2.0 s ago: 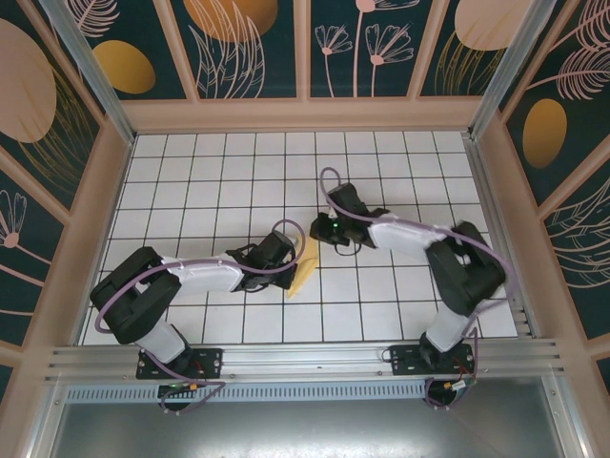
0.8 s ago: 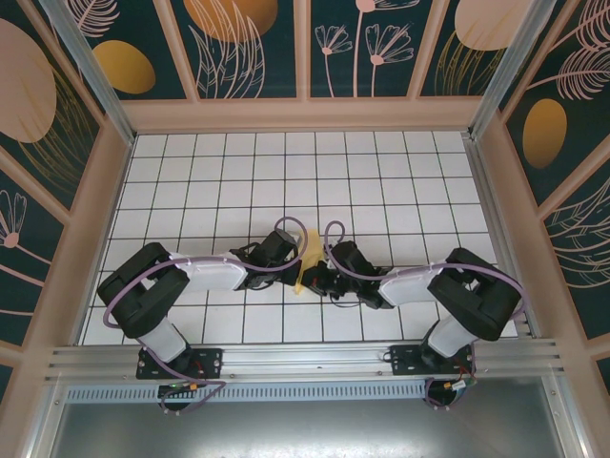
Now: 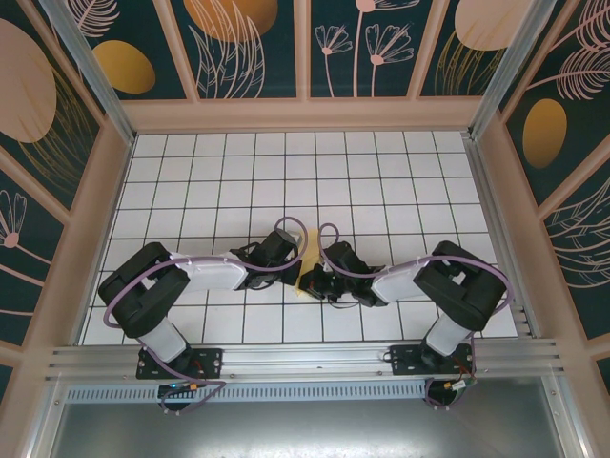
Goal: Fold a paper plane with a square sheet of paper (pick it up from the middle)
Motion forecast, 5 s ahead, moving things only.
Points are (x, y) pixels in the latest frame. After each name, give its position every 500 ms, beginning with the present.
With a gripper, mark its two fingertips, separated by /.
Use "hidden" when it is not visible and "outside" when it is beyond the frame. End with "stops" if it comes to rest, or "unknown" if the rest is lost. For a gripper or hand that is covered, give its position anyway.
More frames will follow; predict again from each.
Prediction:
robot's right gripper: (299, 286)/(299, 286) (298, 287)/(298, 287) (316, 245)/(316, 245) (309, 239)/(309, 239) (309, 240)/(309, 240) (309, 240)/(309, 240) (309, 240)/(309, 240) (309, 240)/(309, 240) (309, 239)/(309, 239) (331, 240)/(331, 240) (300, 286)/(300, 286)

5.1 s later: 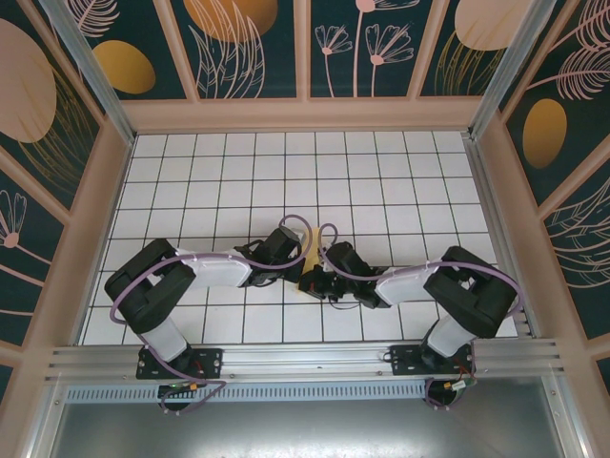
robot's right gripper: (298, 286)/(298, 286) (298, 289)/(299, 289) (298, 281)/(298, 281) (302, 285)/(302, 285) (310, 262)/(310, 262) (313, 274)/(313, 274) (315, 262)/(315, 262) (318, 265)/(318, 265) (321, 253)/(321, 253) (323, 255)/(323, 255) (326, 251)/(326, 251)

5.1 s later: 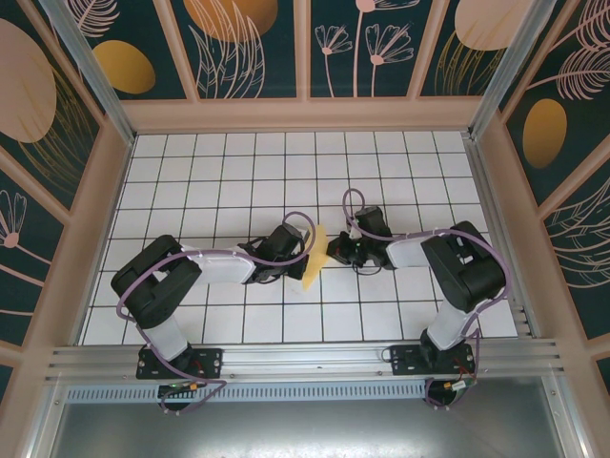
robot's right gripper: (327, 252)/(327, 252) (326, 243)/(326, 243) (318, 260)/(318, 260) (321, 258)/(321, 258) (322, 256)/(322, 256) (327, 248)/(327, 248) (330, 250)/(330, 250) (328, 246)/(331, 248) (322, 252)/(329, 256) (320, 252)/(329, 258) (313, 250)/(321, 255)

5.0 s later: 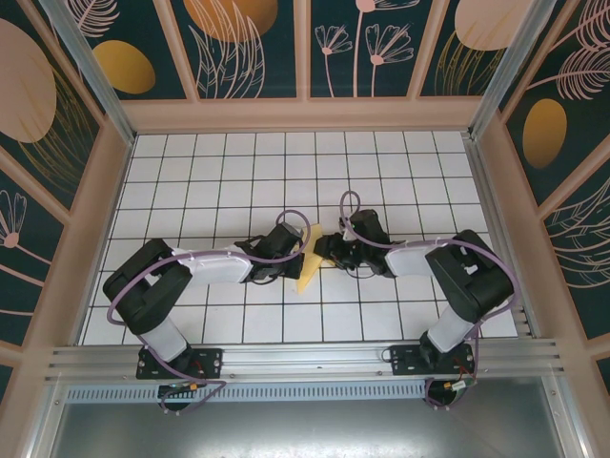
yellow folded paper: (311, 254) (309, 254) (306, 254) (306, 264) stops
robot's left gripper: (297, 264)/(298, 264) (292, 262)/(294, 262) (283, 259)/(290, 261) (282, 278)/(293, 281) (278, 287)/(291, 290) (278, 281)/(291, 283) (294, 281)/(309, 284) (275, 282)/(288, 283) (270, 284)/(284, 285) (282, 282)/(299, 285) (287, 285)/(303, 289)
robot's right gripper: (313, 250)/(321, 255) (306, 254)/(310, 257) (306, 258)/(306, 258) (302, 268)/(303, 269) (299, 270)/(307, 275) (307, 266)/(314, 268) (308, 269)/(312, 270) (301, 270)/(310, 272) (299, 274)/(308, 276) (302, 276)/(305, 276) (302, 274)/(303, 274)

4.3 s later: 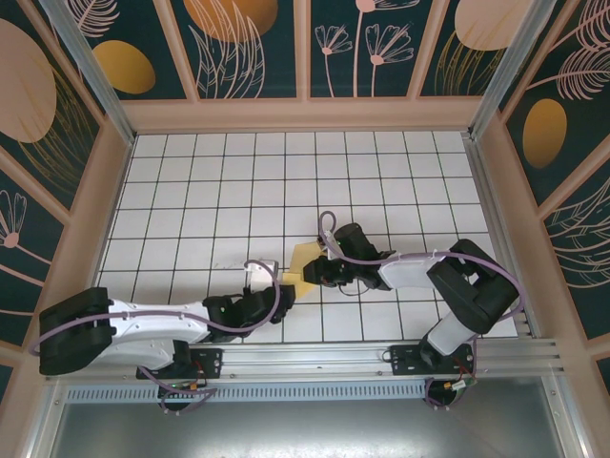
yellow folded paper: (305, 269) (305, 267) (304, 265) (304, 264) (304, 264) (304, 264) (304, 264) (302, 270) (309, 273) (316, 276) (318, 278)
robot's left gripper: (274, 284)/(290, 286) (287, 284)/(303, 288) (285, 288)/(301, 293) (289, 288)/(299, 290) (286, 287)/(298, 290) (285, 288)/(297, 290) (289, 288)/(291, 289) (284, 293)/(285, 294) (288, 298)/(288, 299) (298, 298)/(299, 298) (298, 298)/(300, 298)
robot's right gripper: (302, 277)/(306, 278) (302, 274)/(303, 274) (300, 272)/(302, 272) (300, 272)/(302, 273) (301, 272)/(301, 272) (301, 272)/(301, 272) (301, 272)/(302, 273) (308, 257)/(321, 259) (321, 255)/(333, 256) (319, 267)/(333, 270) (310, 262)/(320, 267)

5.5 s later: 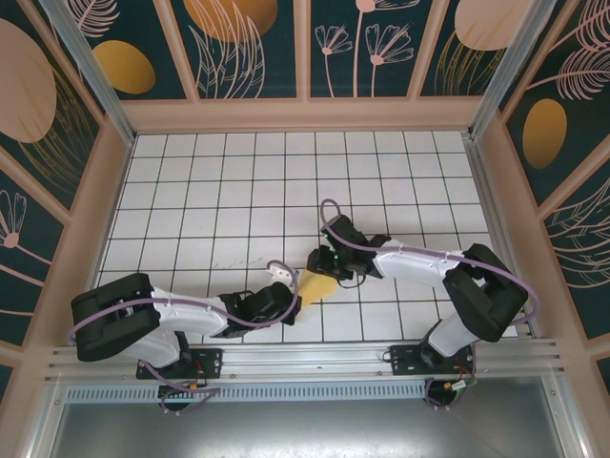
yellow folded paper: (318, 280) (327, 278) (335, 277) (342, 276) (347, 276) (350, 273) (340, 265) (331, 259) stops
robot's left gripper: (298, 299)/(299, 299) (303, 302)/(303, 302) (316, 299)/(317, 299) (325, 297)/(326, 297) (330, 296)/(331, 296) (334, 292)/(334, 293) (328, 286)/(328, 286) (315, 282)/(316, 282) stops
robot's right gripper: (312, 266)/(324, 270) (329, 254)/(343, 255) (334, 280)/(337, 280) (335, 273)/(338, 274) (342, 270)/(345, 271) (360, 273)/(361, 273) (349, 268)/(350, 268) (338, 258)/(340, 258) (340, 260)/(341, 260) (335, 266)/(335, 267) (335, 267)/(336, 267)

